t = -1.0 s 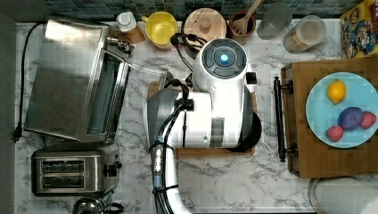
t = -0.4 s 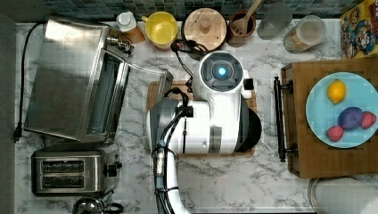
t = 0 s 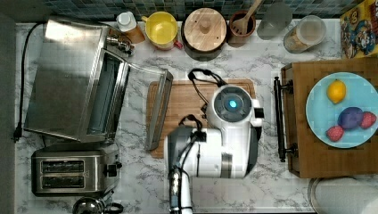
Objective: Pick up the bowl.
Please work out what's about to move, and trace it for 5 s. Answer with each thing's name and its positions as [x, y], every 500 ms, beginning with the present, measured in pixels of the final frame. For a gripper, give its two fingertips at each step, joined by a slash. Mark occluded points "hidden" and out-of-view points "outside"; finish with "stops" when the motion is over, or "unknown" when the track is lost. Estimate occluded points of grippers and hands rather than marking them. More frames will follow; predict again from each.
small black pan: [239, 129] [239, 129] [239, 129] [239, 129] [239, 129] [239, 129] [239, 129] [239, 129] [239, 127] [228, 132] [217, 126]
gripper: [223, 124]/[219, 120] [252, 140]/[248, 136] [277, 147]/[268, 134] [275, 148]/[263, 136] [271, 155]/[260, 144] [273, 151]/[262, 140] [266, 152]/[255, 141] [260, 148]/[254, 142] [259, 146]/[256, 143] [250, 152]/[246, 149] [245, 126]/[241, 122]

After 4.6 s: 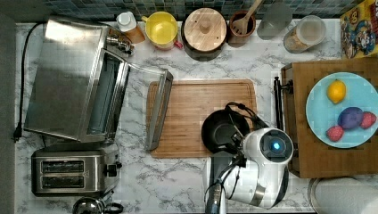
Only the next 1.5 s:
small black pan: [226, 133] [214, 125] [203, 116] [191, 108]
gripper: [248, 149]/[245, 146] [243, 122]/[239, 118] [222, 113]/[217, 111] [219, 116]/[214, 114]

